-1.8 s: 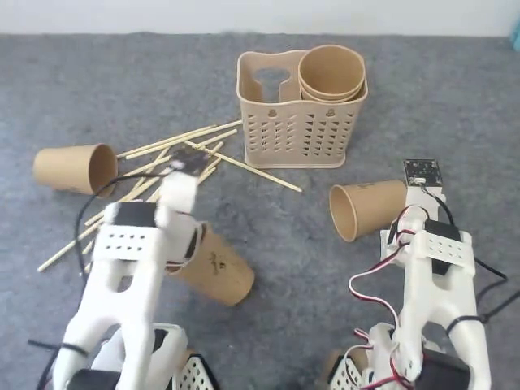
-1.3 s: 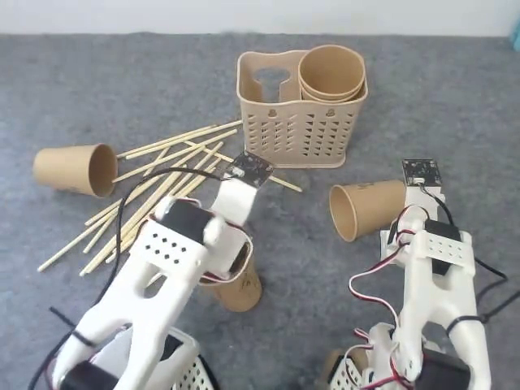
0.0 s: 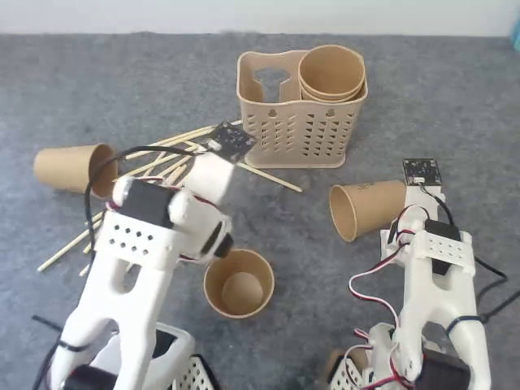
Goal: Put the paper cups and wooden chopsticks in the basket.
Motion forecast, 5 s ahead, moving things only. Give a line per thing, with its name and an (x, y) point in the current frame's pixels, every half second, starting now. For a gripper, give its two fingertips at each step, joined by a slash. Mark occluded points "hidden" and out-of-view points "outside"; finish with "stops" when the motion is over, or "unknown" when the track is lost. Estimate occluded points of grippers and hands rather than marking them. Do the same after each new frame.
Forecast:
brown paper cup: (239, 284) (239, 284) (240, 284) (240, 284) (240, 284) (246, 265) (250, 208) (270, 111) (316, 40) (336, 46) (334, 69)
left gripper: (193, 253)/(223, 253) (194, 262)/(221, 264) (195, 271)/(219, 275) (201, 283)/(225, 283) (212, 273)/(225, 277) (222, 263)/(229, 267) (218, 197)/(226, 199) (226, 96)/(234, 99) (271, 30)/(279, 33) (299, 33)/(307, 36) (261, 58)/(303, 58)

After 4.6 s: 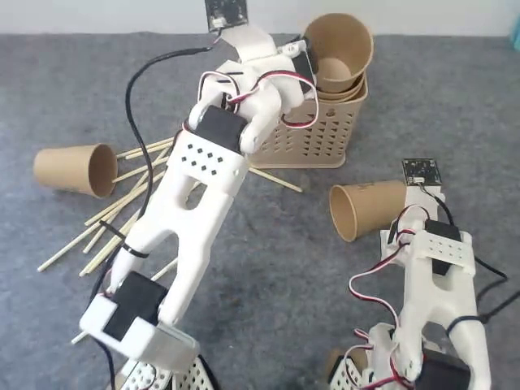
brown paper cup: (337, 53) (334, 69) stops
brown paper cup: (369, 210) (369, 210) (369, 210) (369, 210) (372, 206) (391, 191) (422, 169) (421, 123) (393, 61) (363, 49) (344, 50)
left gripper: (302, 38)/(310, 41) (223, 70)/(272, 71) (142, 141)/(190, 137) (134, 214)/(157, 201) (133, 208)/(146, 199) (128, 205)/(140, 197) stops
right gripper: (411, 242)/(398, 242) (411, 242)/(398, 242) (404, 239)/(387, 240) (387, 229)/(365, 230) (375, 212)/(354, 213) (394, 201)/(385, 201) (444, 182)/(436, 180) (448, 134)/(440, 131) (424, 72)/(416, 70) (392, 58)/(384, 56) (384, 54)/(372, 53)

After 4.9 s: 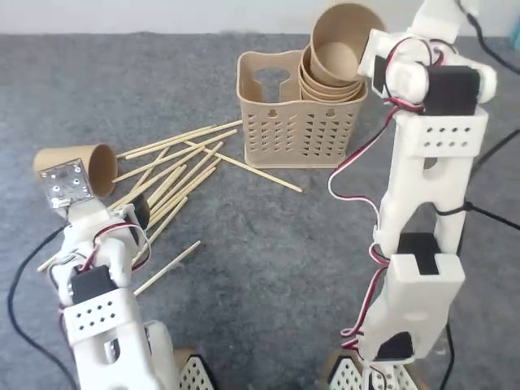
brown paper cup: (346, 46) (337, 62) stops
brown paper cup: (76, 170) (76, 170) (76, 170) (76, 170) (75, 168) (74, 166) (77, 163) (85, 160) (145, 110) (227, 29) (298, 29)
left gripper: (131, 203)/(142, 194) (131, 202)/(142, 193) (126, 200)/(137, 191) (102, 183)/(121, 173) (89, 177)/(109, 170) (80, 176)/(100, 172) (74, 172)/(91, 170) (73, 167)/(81, 164) (116, 110)/(123, 109) (186, 34)/(194, 34) (260, 23)/(268, 24)
right gripper: (374, 51)/(366, 50) (412, 63)/(390, 62) (439, 142)/(410, 142) (427, 213)/(404, 213) (411, 233)/(392, 233) (396, 242)/(380, 242) (388, 247)/(373, 248) stops

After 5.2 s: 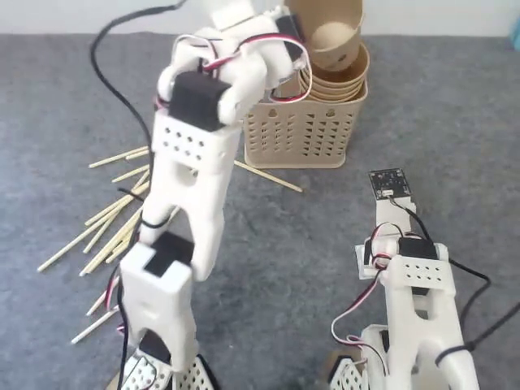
brown paper cup: (326, 28) (329, 45) (333, 60) stops
wooden chopstick: (153, 145) (153, 145) (153, 145) (153, 145) (153, 145) (153, 145) (153, 145) (153, 145) (153, 145) (152, 149) (148, 166)
wooden chopstick: (244, 166) (244, 166) (244, 166) (244, 166) (244, 166) (244, 166) (244, 166) (244, 166) (244, 166) (244, 167) (244, 179)
wooden chopstick: (186, 139) (186, 139) (186, 139) (186, 139) (186, 139) (186, 139) (186, 139) (186, 140) (186, 141) (187, 147) (187, 171)
wooden chopstick: (175, 156) (175, 156) (175, 156) (175, 156) (175, 156) (175, 156) (175, 156) (175, 156) (175, 156) (175, 160) (176, 181)
wooden chopstick: (145, 185) (145, 185) (145, 185) (145, 185) (145, 185) (145, 185) (145, 185) (145, 185) (145, 185) (149, 187) (166, 198)
wooden chopstick: (96, 225) (96, 225) (96, 225) (96, 225) (96, 225) (96, 225) (96, 225) (96, 225) (96, 225) (97, 230) (102, 253)
left gripper: (289, 19)/(297, 20) (299, 42)/(308, 43) (275, 23)/(316, 25) (202, 40)/(234, 39) (171, 119)/(200, 120) (178, 162)/(209, 162) (185, 149)/(215, 145) (184, 141)/(209, 138) (183, 136)/(206, 133) (185, 146)/(208, 142) (185, 167)/(202, 168)

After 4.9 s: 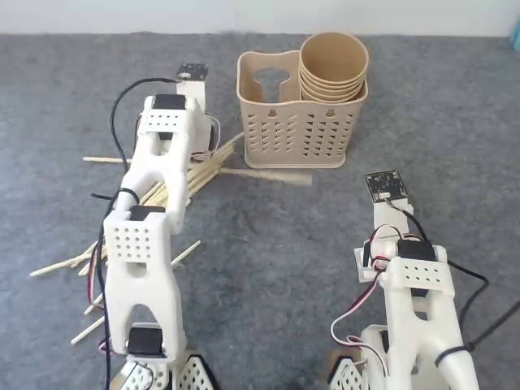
wooden chopstick: (149, 163) (146, 179) (145, 186) stops
wooden chopstick: (246, 172) (234, 205) (229, 218) (229, 218) (229, 218) (229, 218) (229, 218) hidden hidden hidden hidden
wooden chopstick: (188, 167) (183, 189) (180, 199) (180, 201) (180, 201) (180, 201) (180, 201) (179, 201) (178, 202) stops
wooden chopstick: (177, 176) (170, 199) (164, 211) (162, 214) stops
wooden chopstick: (162, 193) (182, 214) (190, 229) (190, 234) (190, 234) (190, 234) (190, 234) (190, 236) (189, 241) (189, 241) (189, 248)
wooden chopstick: (102, 252) (103, 258) (104, 260) stops
left gripper: (186, 163)/(203, 163) (182, 186)/(199, 188) (175, 201)/(194, 201) (144, 219)/(162, 218) (97, 242)/(113, 242) (55, 260)/(68, 262) (32, 261)/(45, 264) (23, 263)/(36, 266) (23, 263)/(36, 266) (28, 259)/(41, 262) (30, 258)/(43, 262)
right gripper: (385, 253)/(370, 253) (385, 253)/(370, 253) (385, 253)/(370, 253) (360, 245)/(345, 248) (318, 232)/(302, 239) (273, 220)/(258, 232) (226, 215)/(213, 231) (210, 217)/(197, 236) (206, 216)/(193, 236) (189, 199)/(176, 218) (180, 194)/(170, 208)

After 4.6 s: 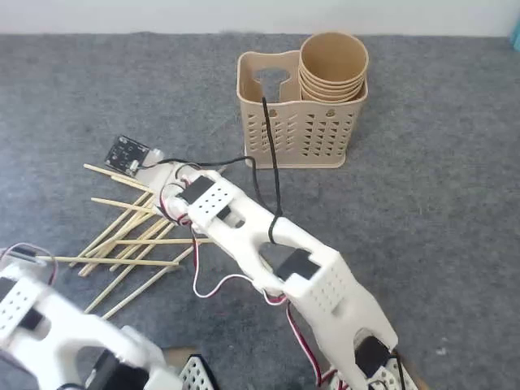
wooden chopstick: (145, 185) (147, 185) (149, 185) (139, 154) (153, 97) (176, 73) (190, 74) (203, 76) (221, 79) (251, 89) (282, 100)
wooden chopstick: (189, 241) (189, 249) (189, 258) stops
wooden chopstick: (104, 260) (105, 263) (105, 266) (106, 267) (106, 267) (106, 267) (106, 267) (106, 267) (104, 269) (98, 278) (92, 286)
left gripper: (29, 258)/(42, 262) (30, 258)/(43, 262) (31, 258)/(44, 262) (35, 257)/(48, 260) (55, 251)/(68, 255) (62, 255)/(75, 260) (64, 256)/(77, 261) (67, 256)/(79, 261) (68, 256)/(81, 261) (65, 253)/(78, 260) (62, 250)/(75, 258)
right gripper: (186, 196)/(173, 214) (179, 193)/(169, 207) (171, 191)/(165, 199) (163, 164)/(159, 169) (175, 114)/(169, 119) (192, 85)/(183, 90) (203, 84)/(195, 89) (214, 83)/(206, 88) (230, 85)/(222, 90) (262, 99)/(254, 104) (295, 113)/(286, 119)

